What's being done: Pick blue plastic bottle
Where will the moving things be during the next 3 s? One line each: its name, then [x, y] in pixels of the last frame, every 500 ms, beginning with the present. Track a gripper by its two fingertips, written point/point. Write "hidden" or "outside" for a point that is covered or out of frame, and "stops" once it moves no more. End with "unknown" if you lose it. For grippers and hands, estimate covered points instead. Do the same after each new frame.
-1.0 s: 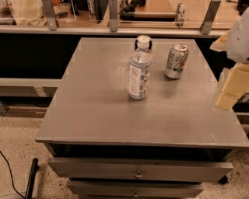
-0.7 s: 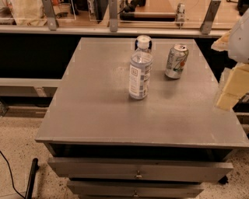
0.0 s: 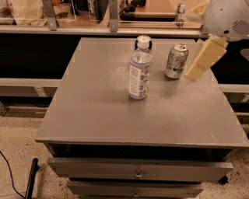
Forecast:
clear plastic bottle with white cap: [140, 70] [140, 70] [140, 70] [140, 70] [140, 70] [141, 63] [139, 48]
robot gripper with yellow fingers: [188, 79]/[184, 16] [159, 70]/[160, 15] [145, 70]/[147, 23] [139, 75]/[140, 35] [134, 70]/[133, 50] [134, 60]/[133, 43] [135, 46]/[132, 27]

